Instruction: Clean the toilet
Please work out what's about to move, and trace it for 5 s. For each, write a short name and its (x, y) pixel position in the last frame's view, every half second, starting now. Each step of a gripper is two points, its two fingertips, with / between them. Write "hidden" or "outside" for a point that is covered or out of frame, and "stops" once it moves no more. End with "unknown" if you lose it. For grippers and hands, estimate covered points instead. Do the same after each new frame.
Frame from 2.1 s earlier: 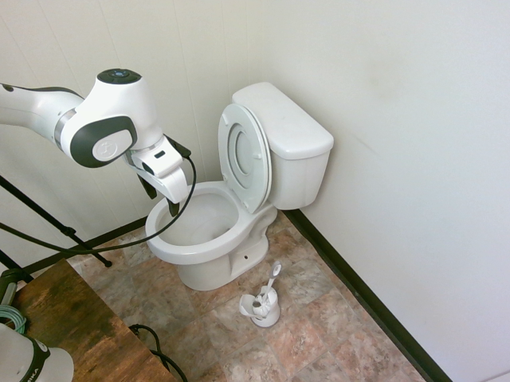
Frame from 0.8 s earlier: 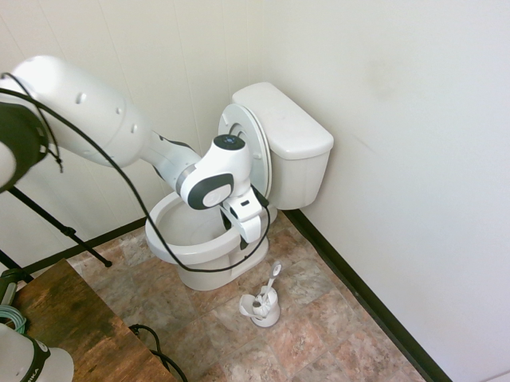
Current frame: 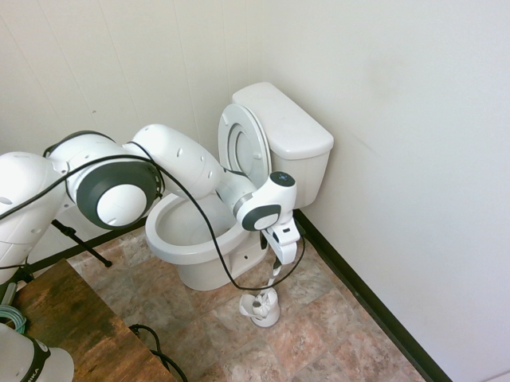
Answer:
white toilet brush: (265, 292) (265, 292) (265, 292) (265, 292) (265, 291) (262, 285) (259, 279) (253, 268) (239, 245) (209, 215) (187, 194)
robot gripper: (263, 248)/(274, 269) (269, 255)/(279, 276) (270, 258)/(278, 274) (271, 262)/(277, 272) (272, 265)/(275, 271) (264, 259)/(267, 265) (257, 253)/(260, 259) (244, 239)/(247, 245) (219, 210)/(224, 215) (181, 177)/(186, 181) (160, 158)/(165, 162)

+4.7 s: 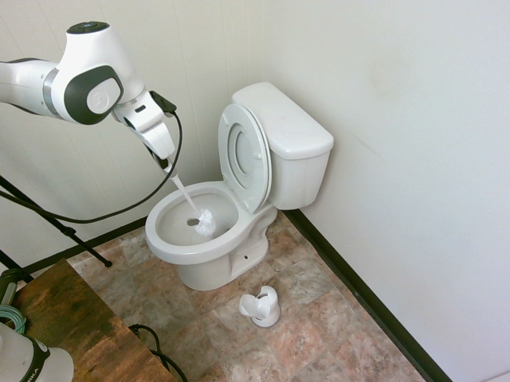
white toilet brush: (190, 202) (184, 187) (190, 192) (197, 199) (201, 205) (191, 209) (188, 218) (203, 222) (217, 220) (216, 215) (205, 215)
robot gripper: (162, 165)/(167, 169) (159, 151)/(164, 155) (166, 158)/(170, 162) (173, 167)/(178, 170) (179, 175)/(183, 178) (163, 181)/(167, 184) (158, 194)/(162, 198) (175, 205)/(179, 209) (196, 204)/(200, 208) (196, 191)/(200, 194) (190, 183)/(194, 186)

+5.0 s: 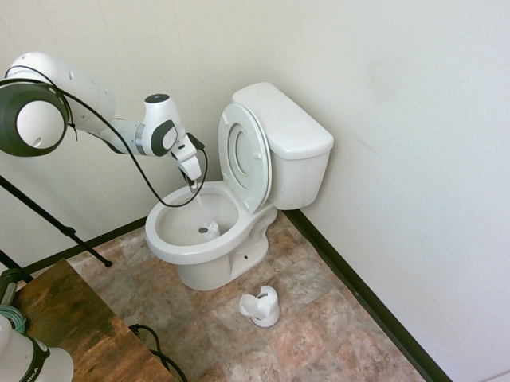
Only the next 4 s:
white toilet brush: (205, 215) (202, 208) (199, 201) (222, 228) (238, 259) (248, 276) (253, 281) (256, 280) (259, 279)
robot gripper: (190, 183)/(194, 186) (185, 173)/(189, 176) (181, 162)/(185, 166) (211, 191)/(215, 196) (233, 227)/(236, 233) (248, 246)/(250, 252) (258, 251)/(260, 257) (264, 250)/(267, 255) (270, 248)/(273, 253)

